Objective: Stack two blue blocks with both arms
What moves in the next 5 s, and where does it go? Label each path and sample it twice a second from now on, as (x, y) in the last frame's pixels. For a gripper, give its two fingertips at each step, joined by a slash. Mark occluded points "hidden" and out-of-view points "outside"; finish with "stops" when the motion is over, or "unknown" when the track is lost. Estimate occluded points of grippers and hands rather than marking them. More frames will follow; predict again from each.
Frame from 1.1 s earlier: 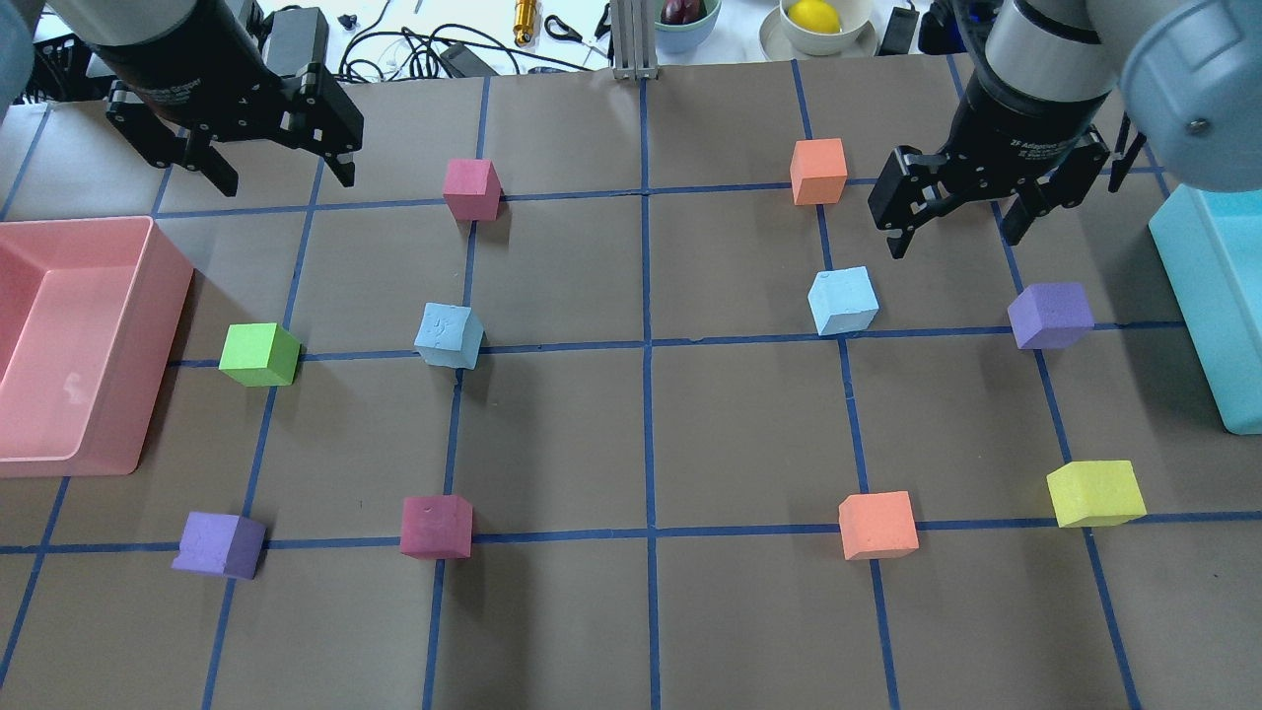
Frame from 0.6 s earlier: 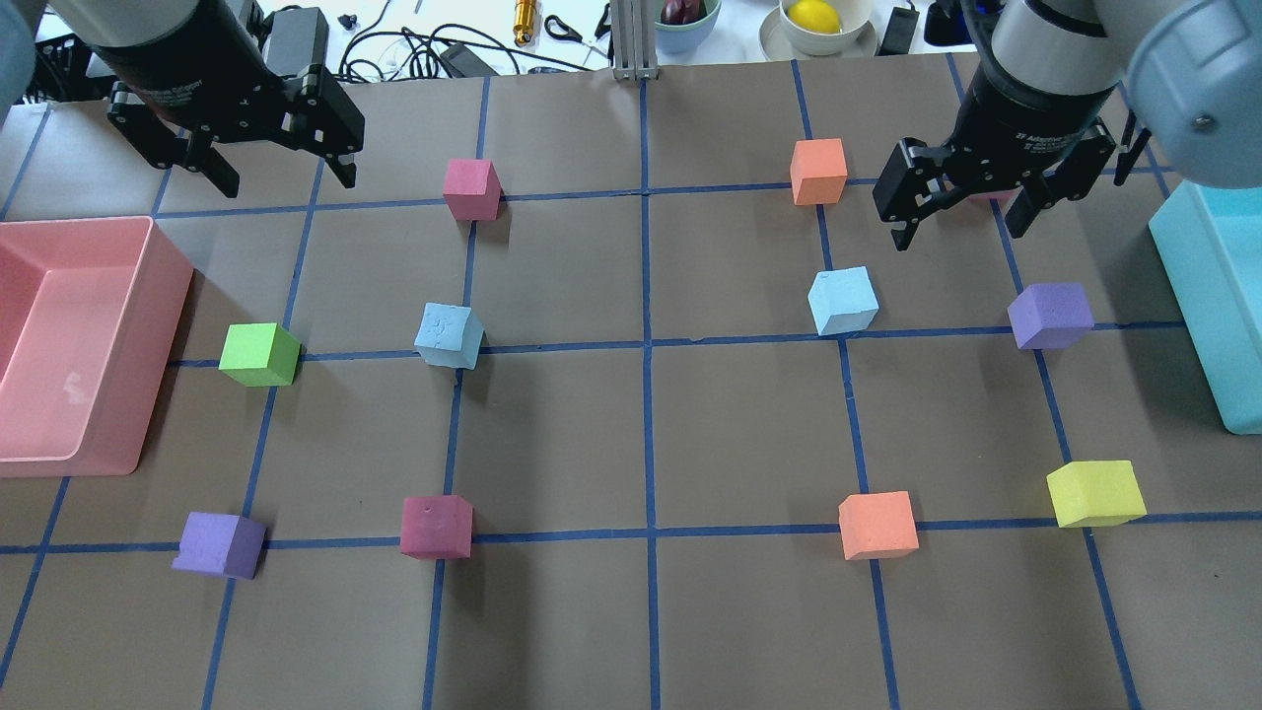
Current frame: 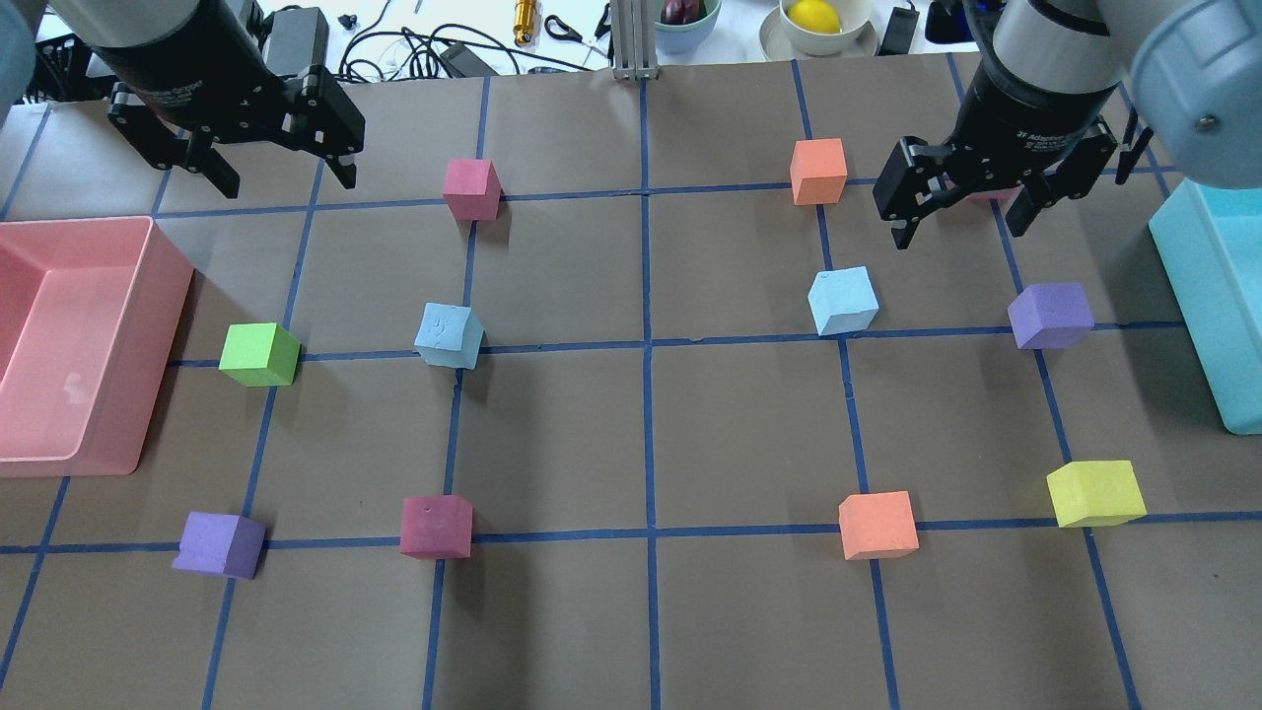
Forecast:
light blue block: (842, 300) (842, 300) (842, 300) (842, 300) (842, 300) (842, 300) (844, 302) (841, 286) (789, 240) (688, 229) (656, 239)
robot's left gripper: (242, 190)/(349, 181) (242, 190)/(349, 181) (248, 193)/(354, 183) (250, 196)/(356, 186) (251, 195)/(356, 185) (248, 197)/(354, 187) (247, 198)/(353, 189) (254, 202)/(358, 193) (301, 229)/(392, 227) (362, 298)/(437, 302) (384, 325)/(454, 328)
robot's right gripper: (902, 240)/(1007, 229) (903, 246)/(1009, 235) (901, 250)/(1004, 239) (869, 223)/(954, 212) (832, 252)/(906, 241) (814, 293)/(883, 284) (812, 310)/(877, 301) (825, 294)/(866, 288) (764, 232)/(805, 231) (670, 229)/(710, 233) (637, 242)/(676, 244)

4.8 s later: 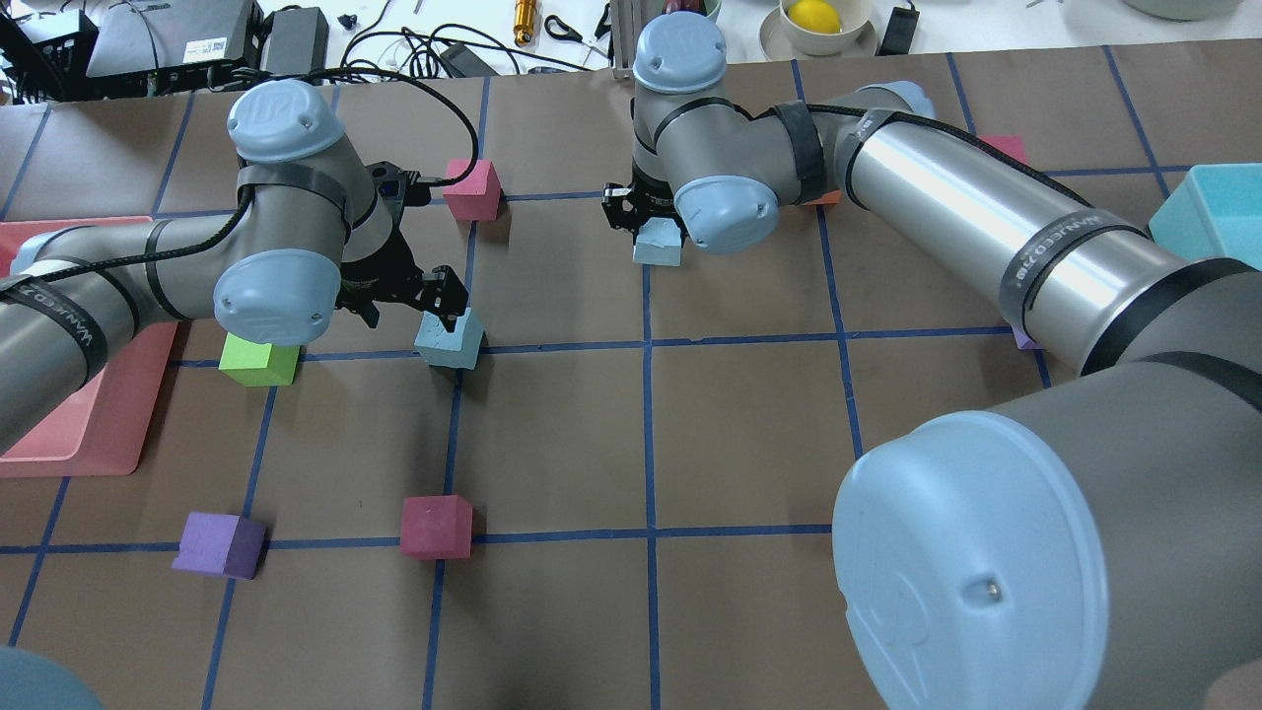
light blue block: (450, 335) (450, 335) (449, 335) (447, 335) (443, 325) (466, 285) (524, 238) (596, 229) (633, 232) (643, 235) (647, 236)
robot's left gripper: (378, 322)/(449, 325) (393, 326)/(461, 329) (404, 332)/(470, 333) (412, 336)/(470, 336) (424, 333)/(461, 333) (430, 288)/(464, 287) (518, 231)/(554, 225) (592, 234)/(627, 229) (619, 225)/(654, 221) (629, 234)/(664, 232) (610, 229)/(678, 225)
robot's right gripper: (641, 239)/(681, 242) (636, 247)/(675, 249) (635, 258)/(673, 260) (627, 261)/(665, 264) (612, 240)/(678, 246) (672, 163)/(746, 172) (809, 104)/(898, 117) (851, 124)/(954, 134) (866, 131)/(972, 136) (872, 148)/(978, 150) (868, 169)/(971, 170)

